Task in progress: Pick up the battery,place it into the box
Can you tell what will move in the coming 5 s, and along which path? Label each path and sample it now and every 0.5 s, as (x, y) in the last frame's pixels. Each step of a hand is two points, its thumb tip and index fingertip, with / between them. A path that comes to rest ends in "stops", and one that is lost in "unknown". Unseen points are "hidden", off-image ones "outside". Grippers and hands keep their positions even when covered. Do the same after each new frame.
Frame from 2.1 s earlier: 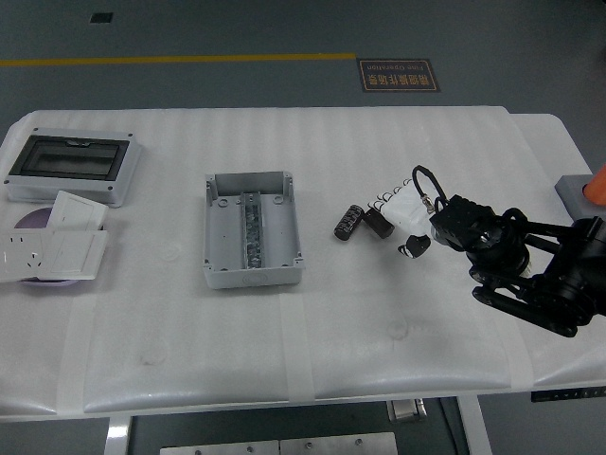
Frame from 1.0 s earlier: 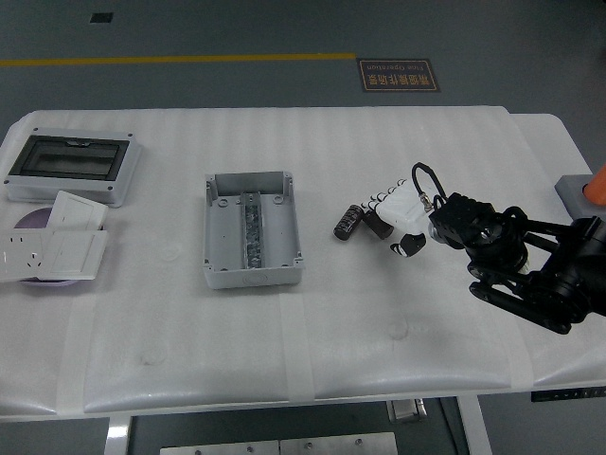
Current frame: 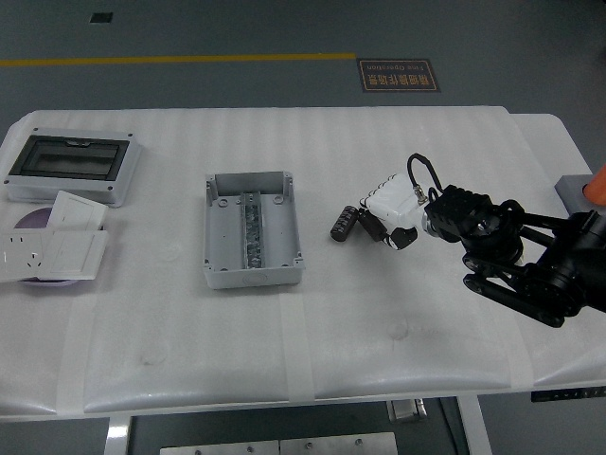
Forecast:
black cylindrical battery: (372, 226) (370, 226) (361, 217) (350, 228) (347, 228) (347, 227) (347, 227) (347, 226) (347, 226) (347, 226) (345, 211)
black cylindrical battery: (345, 224) (343, 225) (336, 223) (323, 222) stops
white five-fingered robot hand: (383, 238)/(361, 209) (382, 239)/(360, 209) (361, 219)/(342, 188) (308, 186)/(297, 154) (334, 198)/(326, 173) (337, 239)/(333, 197) (346, 241)/(342, 197) (337, 249)/(344, 205) (339, 249)/(346, 206) (338, 246)/(348, 206) (336, 232)/(347, 192)

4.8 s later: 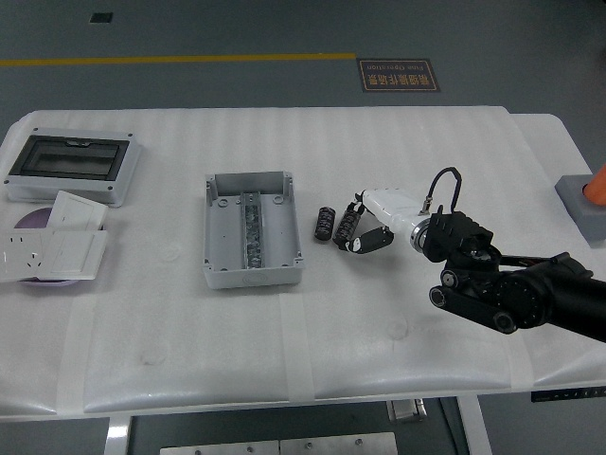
black cylindrical battery: (347, 227) (334, 199) (288, 213) (278, 231) (283, 240) stops
black cylindrical battery: (325, 224) (325, 224) (325, 224) (325, 224) (325, 224) (325, 224) (325, 224) (325, 224) (326, 227) (327, 187) (255, 201)
white five-fingered robot hand: (339, 246)/(349, 208) (325, 220)/(335, 180) (282, 237)/(287, 192) (271, 246)/(274, 192) (294, 230)/(300, 173) (322, 232)/(323, 180) (319, 243)/(325, 193) (318, 243)/(328, 197) (320, 245)/(331, 211) (321, 204)/(331, 170) (251, 222)/(259, 179)

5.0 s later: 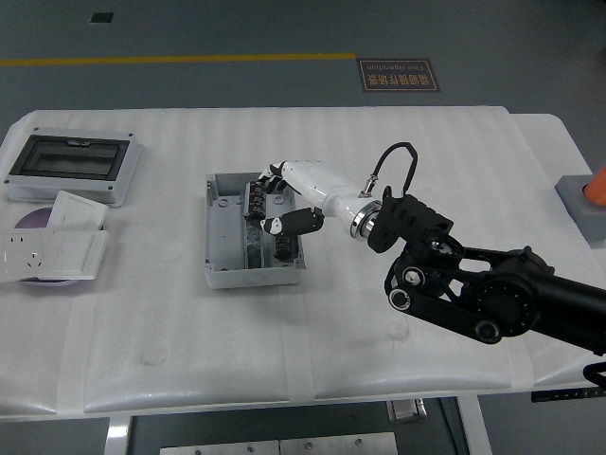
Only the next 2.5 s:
black cylindrical battery: (255, 201) (254, 220) (228, 239) stops
white five-fingered robot hand: (251, 222)/(259, 179) (245, 238)/(254, 199) (279, 208)/(278, 160) (381, 146)/(395, 103) (473, 103)/(500, 67) (521, 95)/(552, 64)

